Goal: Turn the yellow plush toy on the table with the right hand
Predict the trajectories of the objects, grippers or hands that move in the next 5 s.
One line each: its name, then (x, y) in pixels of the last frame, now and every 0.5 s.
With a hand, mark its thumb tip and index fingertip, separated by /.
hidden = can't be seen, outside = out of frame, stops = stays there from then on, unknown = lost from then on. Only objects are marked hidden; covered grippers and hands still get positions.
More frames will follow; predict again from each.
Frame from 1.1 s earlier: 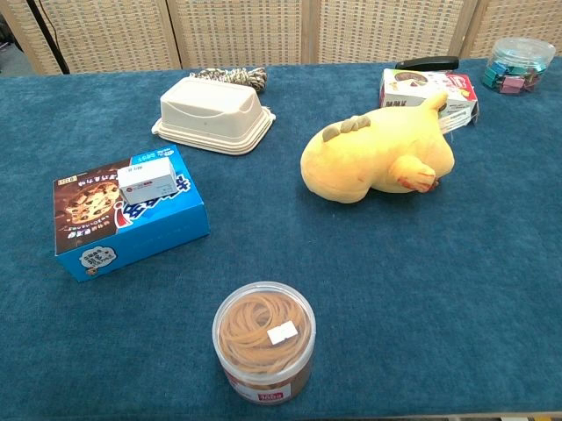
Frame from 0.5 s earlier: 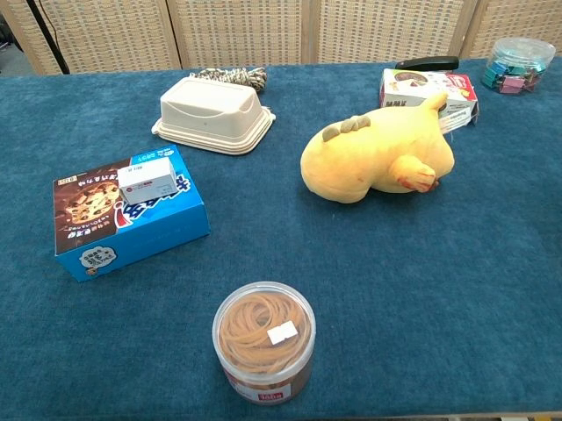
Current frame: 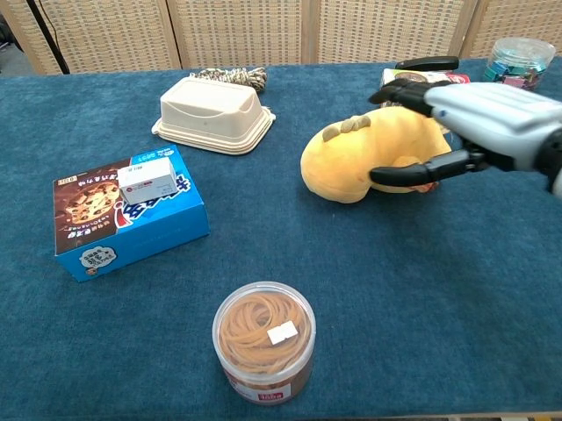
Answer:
yellow plush toy: (378, 152) (378, 152) (378, 152) (379, 153) (381, 156) (389, 153) (386, 152) (379, 153) (380, 153) (388, 149) (398, 141)
five-fingered robot hand: (372, 175)/(371, 99) (240, 148)/(257, 82) (209, 145)/(233, 87) (213, 156)/(237, 101) (261, 143)/(284, 105) (310, 115)/(330, 92) (285, 122)/(303, 87) (251, 151)/(265, 97) (265, 165)/(276, 112) (305, 134)/(320, 101) (343, 107)/(358, 88)

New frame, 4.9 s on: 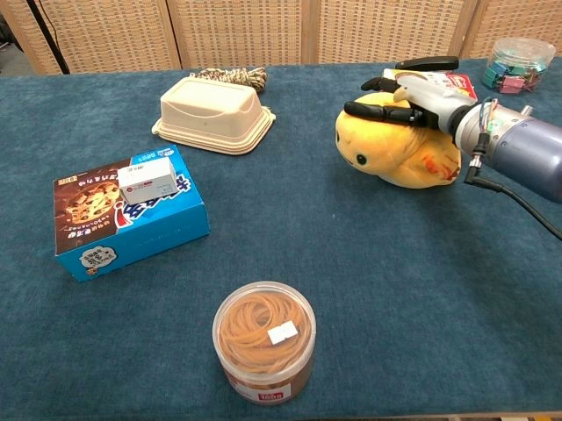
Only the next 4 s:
yellow plush toy: (400, 140) (390, 144) (379, 150) (378, 151) (386, 149) (398, 139) (394, 140) (380, 149) (379, 150)
five-fingered robot hand: (347, 107)/(363, 88) (316, 112)/(330, 88) (235, 134)/(253, 86) (245, 143)/(263, 96) (302, 111)/(320, 87) (336, 87)/(353, 74) (326, 80)/(342, 65) (318, 94)/(328, 55) (415, 112)/(414, 48)

